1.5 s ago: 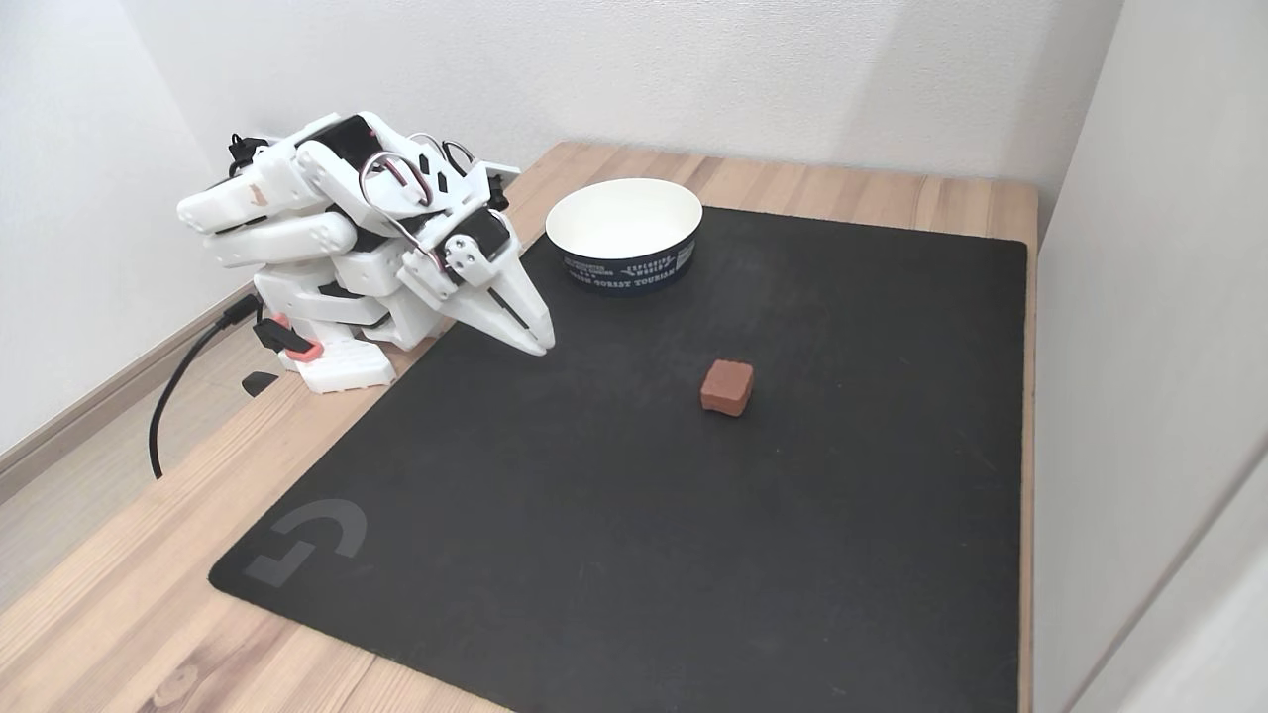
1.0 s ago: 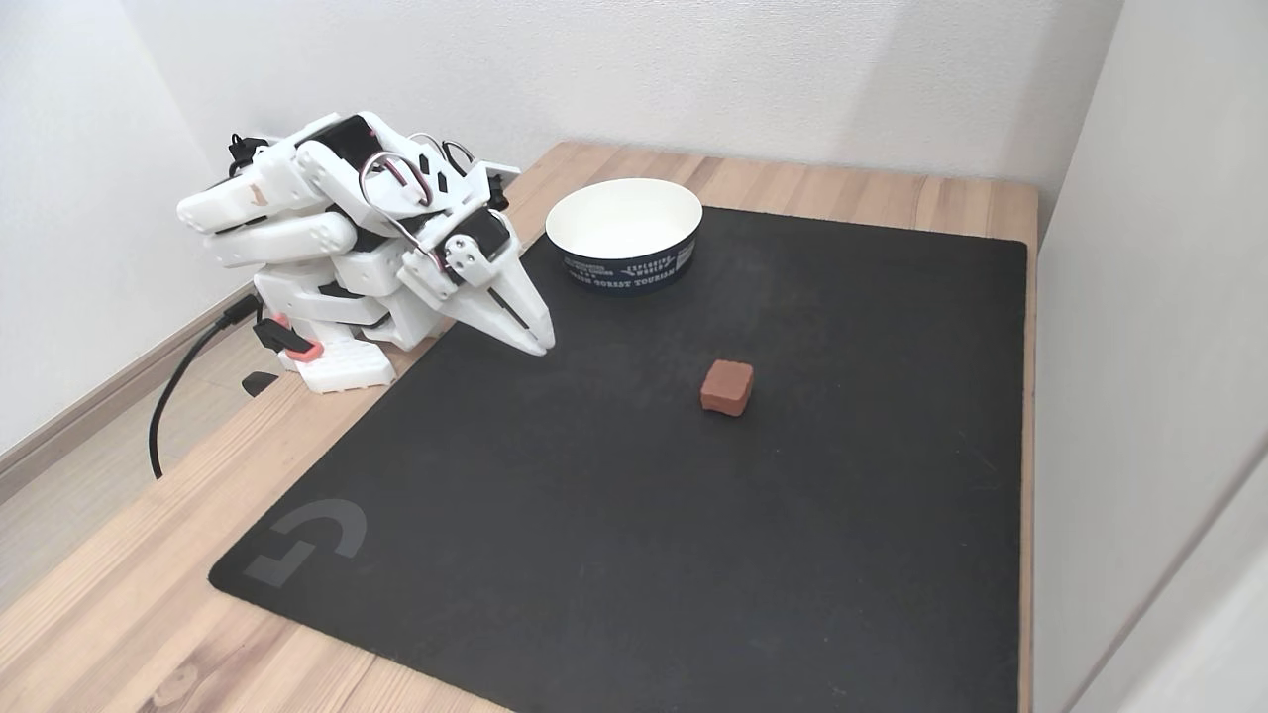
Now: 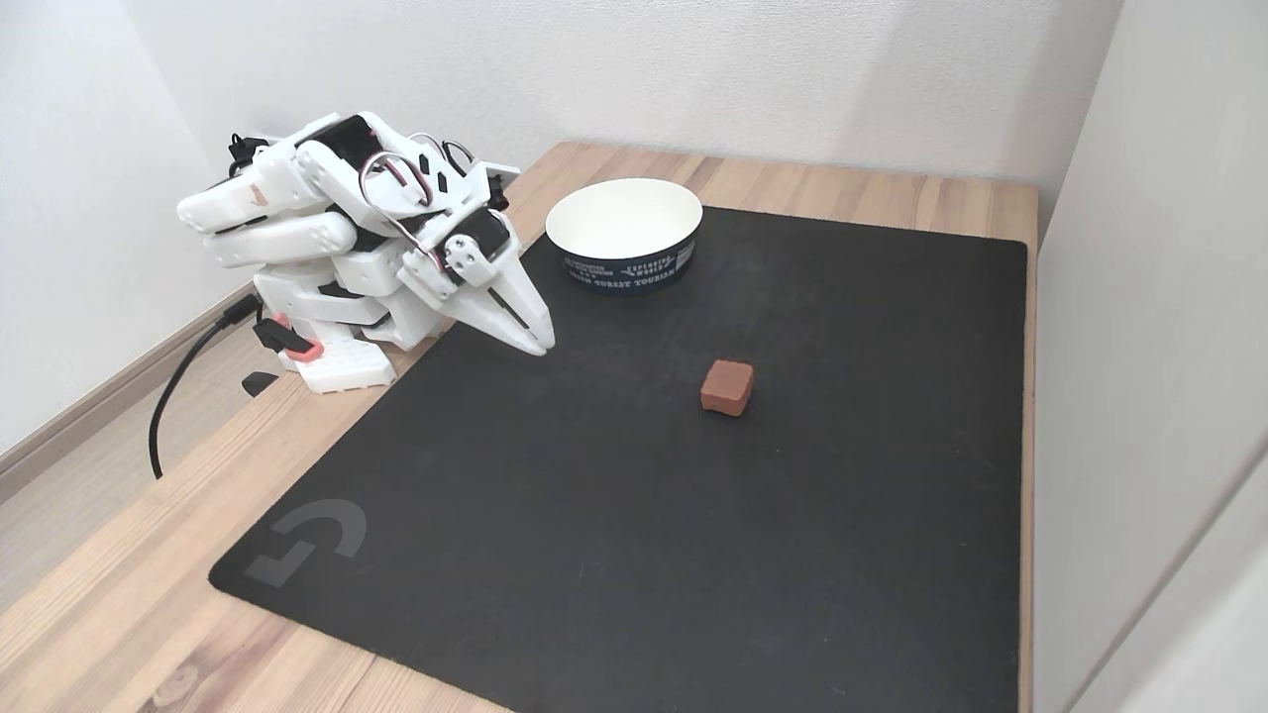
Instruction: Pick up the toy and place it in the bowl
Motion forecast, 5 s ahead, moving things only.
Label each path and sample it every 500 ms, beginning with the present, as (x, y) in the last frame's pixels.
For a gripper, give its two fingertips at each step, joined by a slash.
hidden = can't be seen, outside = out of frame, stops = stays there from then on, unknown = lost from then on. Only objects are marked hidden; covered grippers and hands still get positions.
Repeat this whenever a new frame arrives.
gripper: (549, 353)/(549, 353) (549, 353)/(549, 353) (549, 353)/(549, 353) (549, 353)/(549, 353) (549, 353)/(549, 353) (545, 343)/(545, 343) (607, 300)/(607, 300) (683, 324)/(684, 324) (720, 361)/(720, 361) (720, 369)/(746, 371) (707, 367)/(752, 372)

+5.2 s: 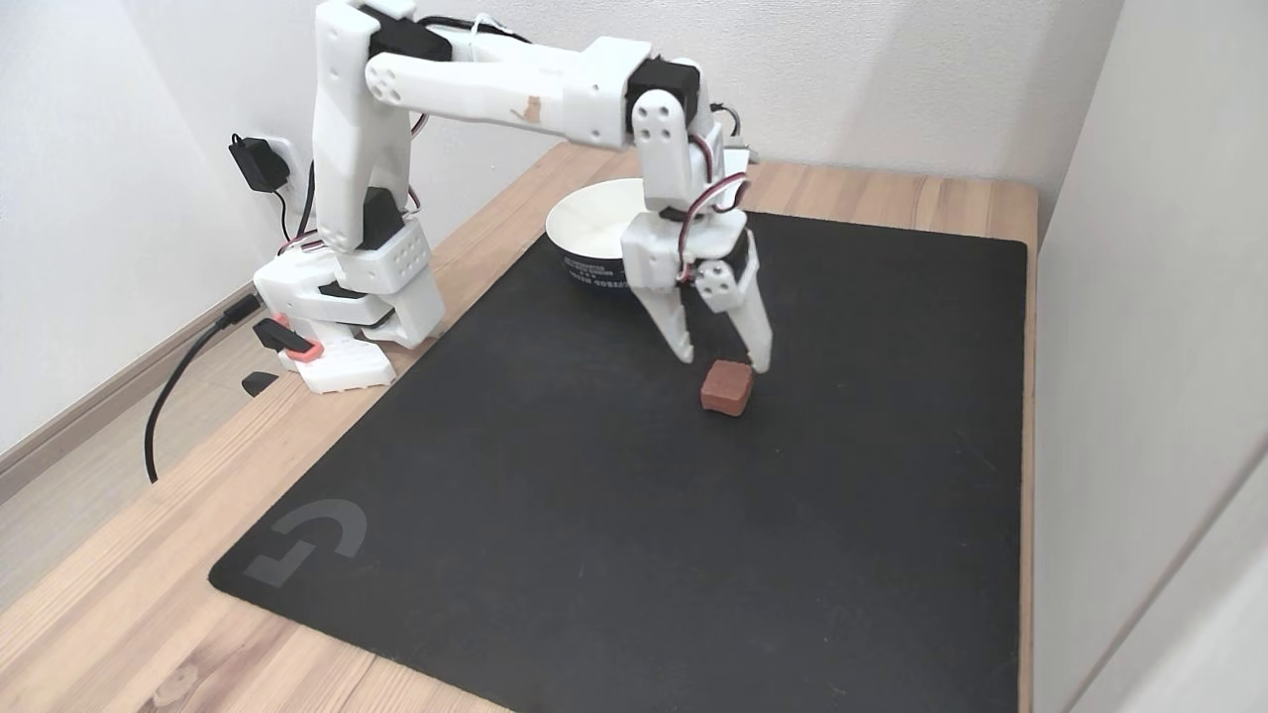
brown toy block: (727, 388) (723, 387) (719, 386) (727, 386) (737, 345) (691, 137) (660, 166) (628, 196) (622, 259) stops
gripper: (694, 367)/(738, 373) (690, 388)/(733, 397) (691, 395)/(734, 404) (696, 413)/(720, 419) (724, 356)/(740, 356) (686, 157)/(699, 150) (619, 206)/(631, 203) (611, 214)/(632, 209) (649, 225)/(679, 216) (691, 291)/(692, 291) (635, 314)/(636, 314)

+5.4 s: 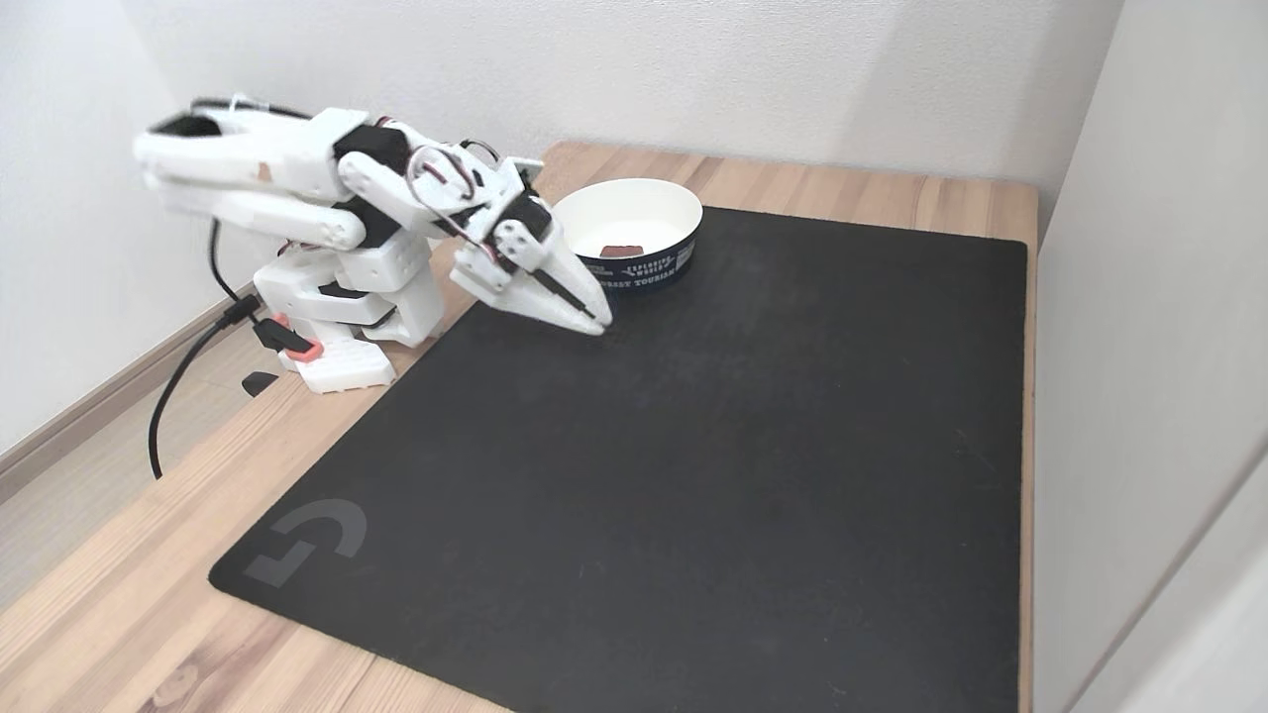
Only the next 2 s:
gripper: (606, 333)/(606, 332) (590, 319)/(590, 319) (573, 335)/(573, 335) stops

